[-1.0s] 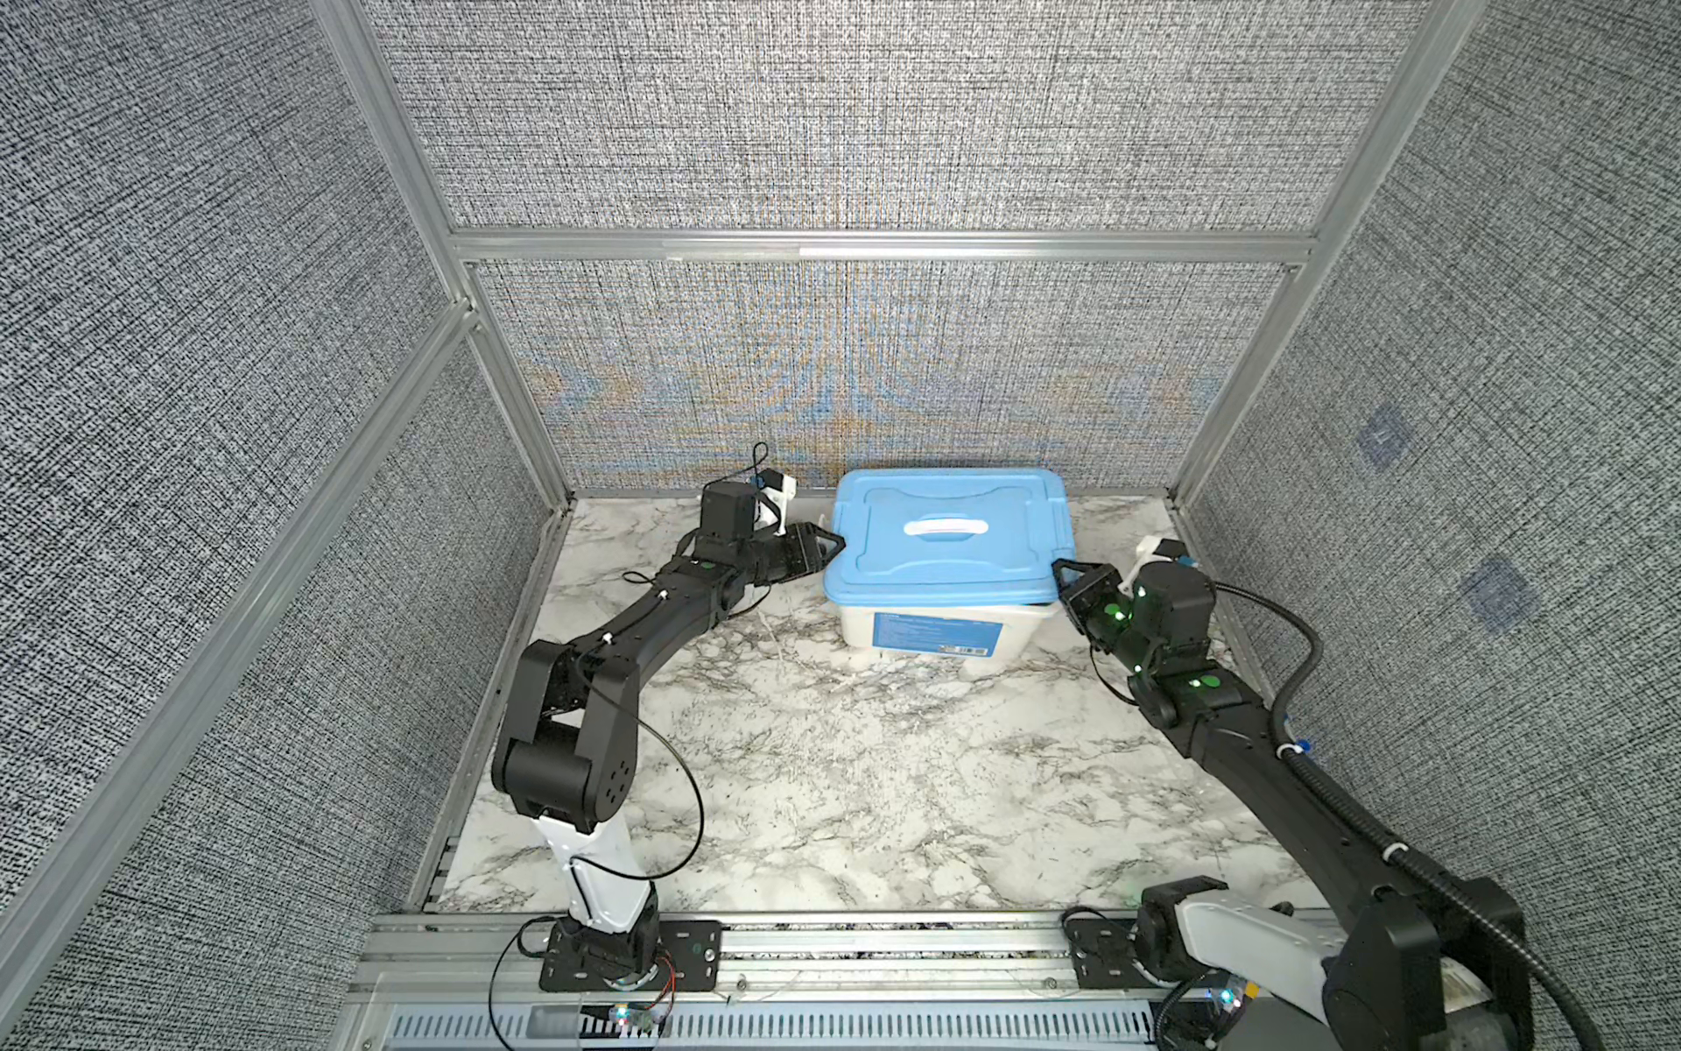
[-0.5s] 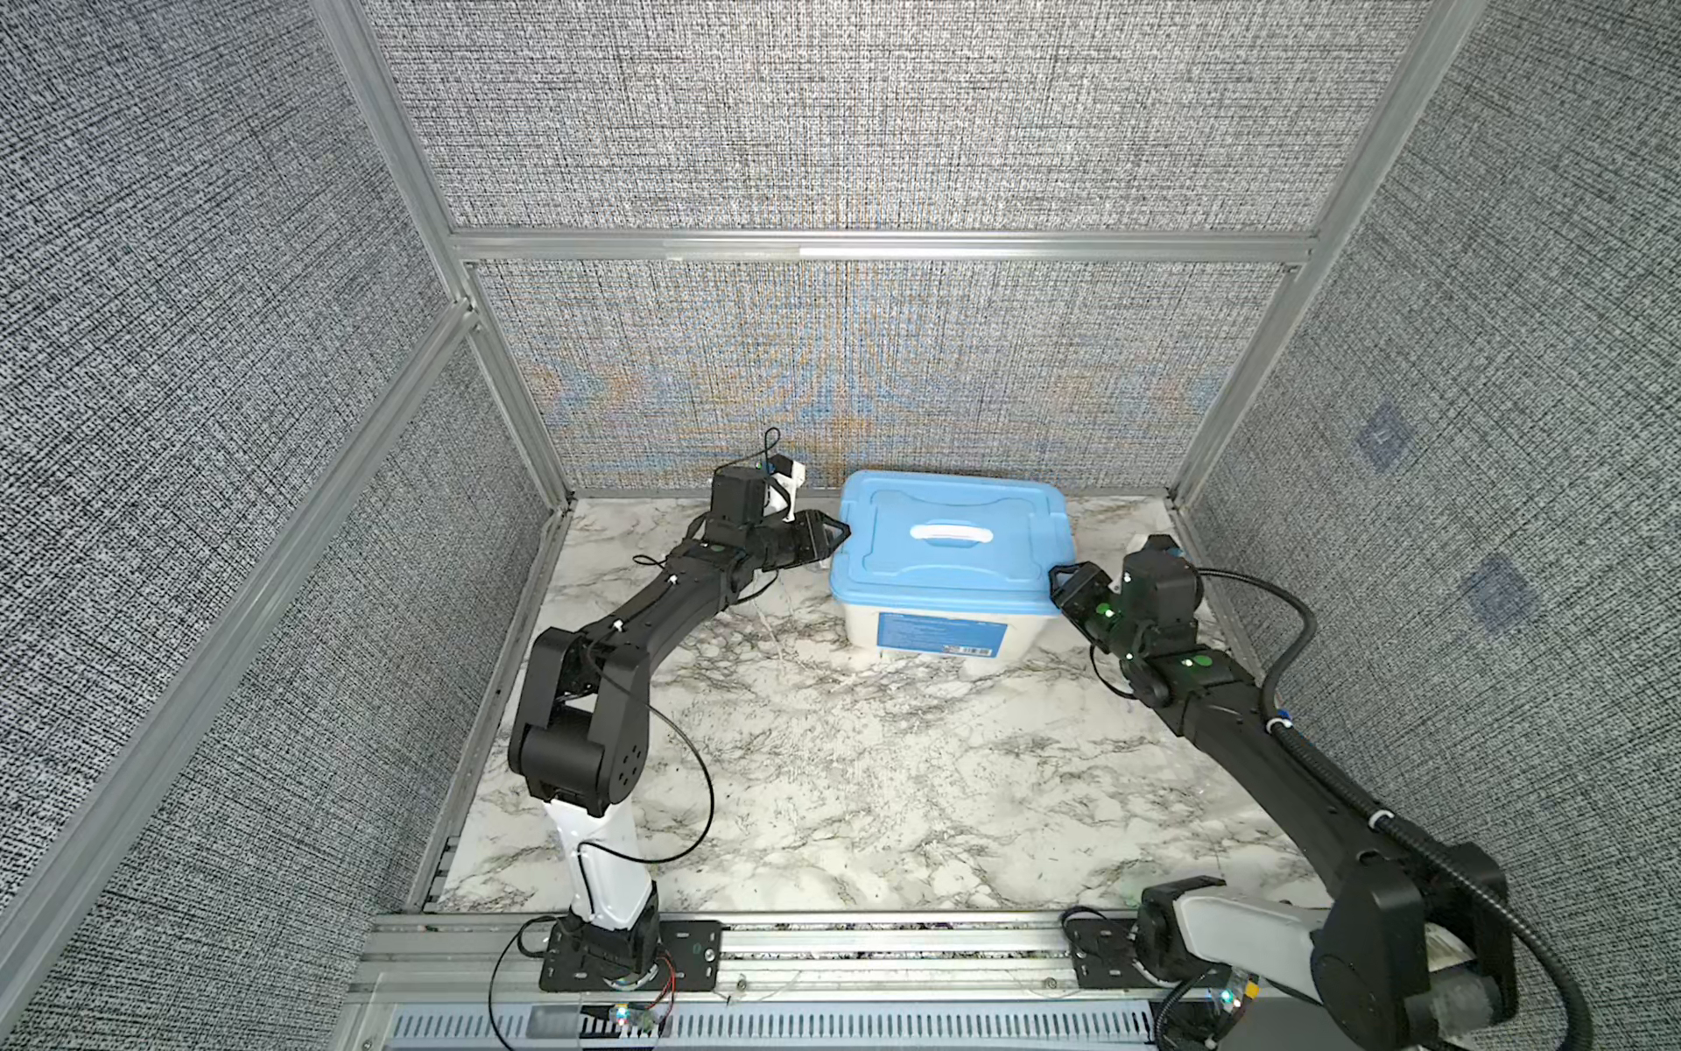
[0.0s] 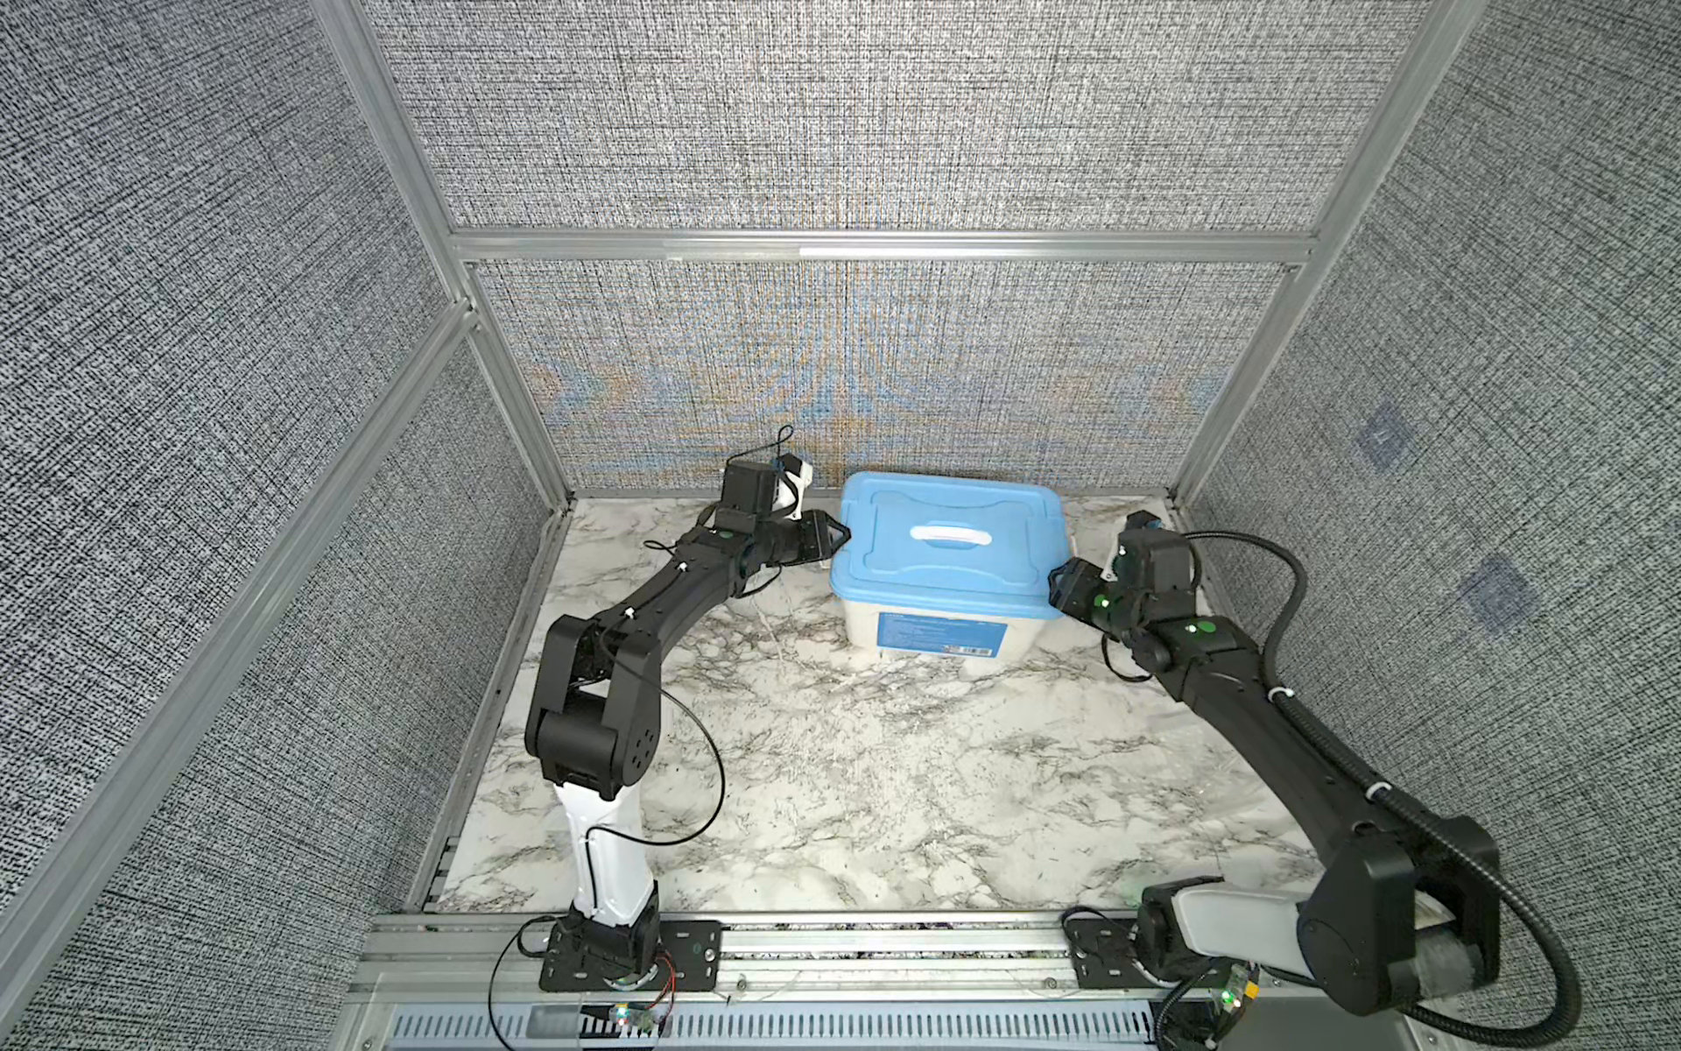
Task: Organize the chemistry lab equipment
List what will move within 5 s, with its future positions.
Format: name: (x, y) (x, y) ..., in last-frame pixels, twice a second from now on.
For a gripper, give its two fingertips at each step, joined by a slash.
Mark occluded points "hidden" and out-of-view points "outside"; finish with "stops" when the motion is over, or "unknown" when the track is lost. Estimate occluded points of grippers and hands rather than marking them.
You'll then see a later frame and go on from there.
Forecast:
white storage box with blue lid: (951, 565) (941, 565) (938, 565) (935, 564) (928, 563) (918, 566) (908, 574) (900, 578) (885, 585) stops
robot's left gripper: (832, 537)/(849, 533) (825, 539)/(843, 536) (799, 539)/(824, 533) (789, 545)/(832, 525) (802, 544)/(833, 529) (797, 544)/(826, 532) (789, 554)/(820, 545) (781, 561)/(810, 554) (765, 562)/(786, 558) (752, 561)/(789, 556) (649, 556)/(725, 544)
robot's right gripper: (1054, 573)/(1087, 589) (1055, 570)/(1085, 585) (1048, 537)/(1084, 570) (1034, 538)/(1053, 568) (1015, 539)/(1029, 557) (1003, 547)/(1025, 557) (996, 552)/(1023, 557) (980, 552)/(1008, 552) (964, 558)/(994, 557) (953, 564)/(995, 563) (990, 552)/(1049, 546)

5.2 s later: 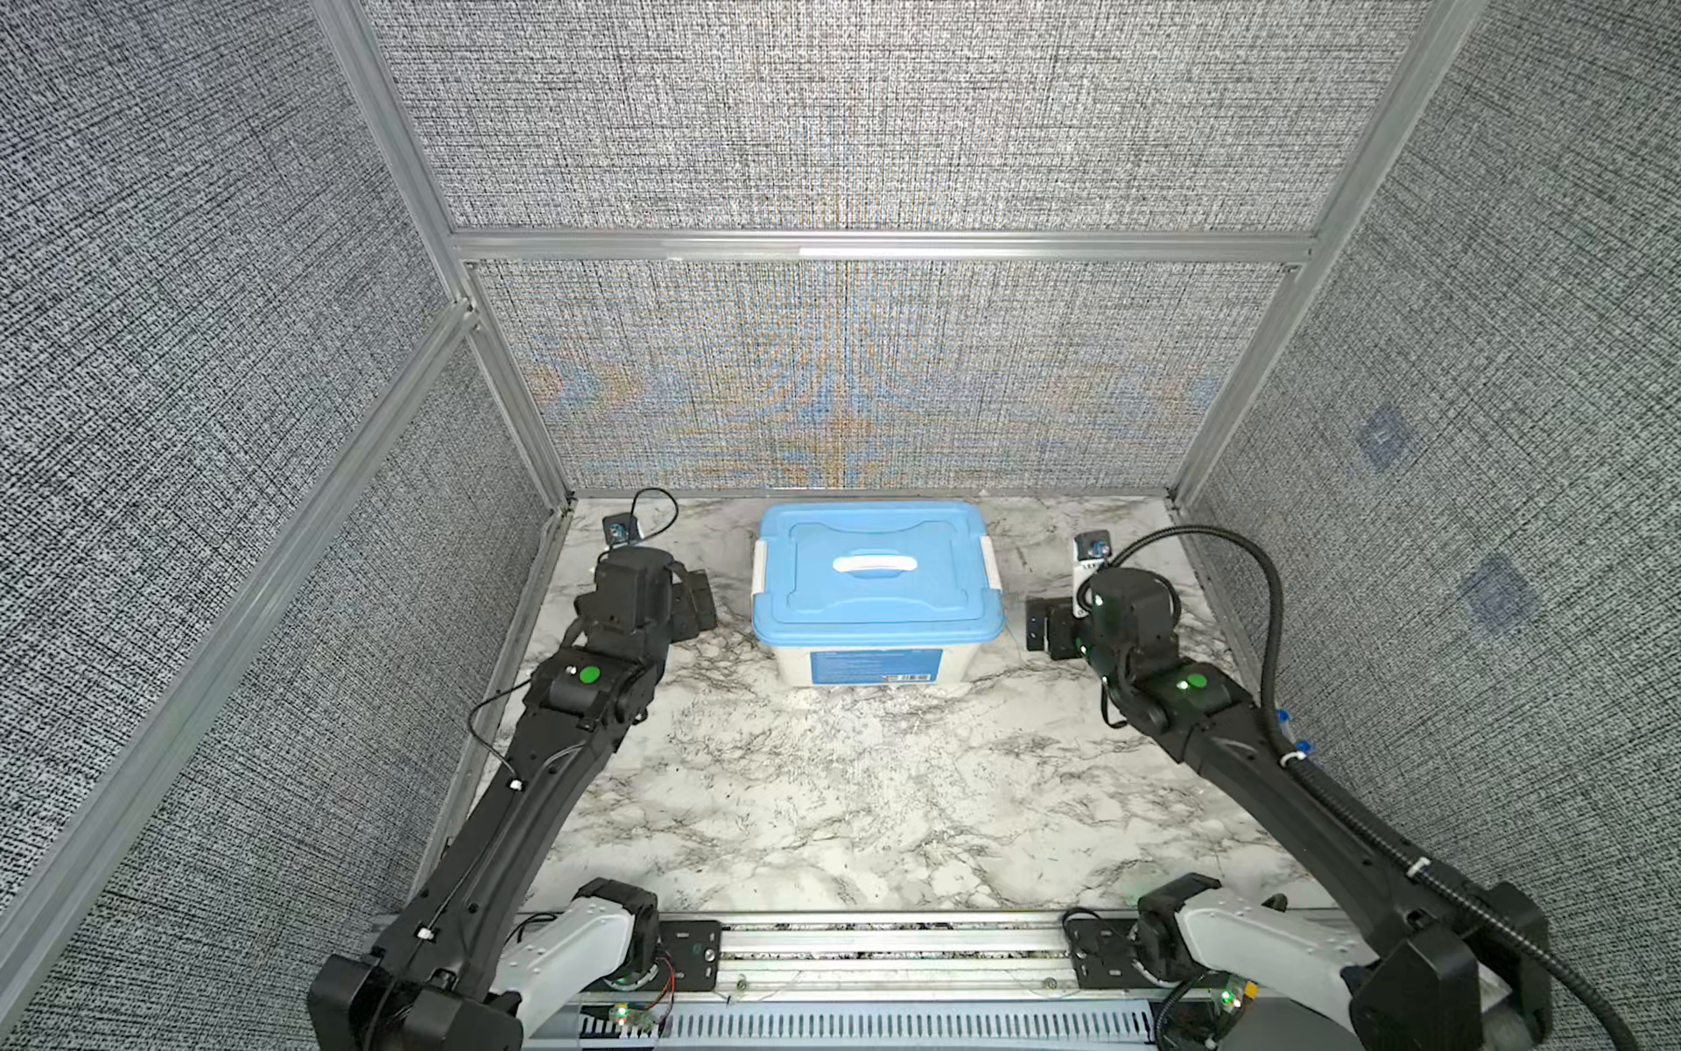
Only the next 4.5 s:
robot's left gripper: (616, 596)/(693, 579) (611, 629)/(682, 620) (628, 601)/(696, 607) (630, 592)/(697, 594) (616, 604)/(687, 603) (615, 609)/(685, 609) (619, 647)/(685, 643) (609, 634)/(675, 626) stops
robot's right gripper: (1032, 598)/(1104, 591) (1066, 643)/(1135, 645) (1053, 659)/(1115, 656) (1058, 634)/(1121, 634) stops

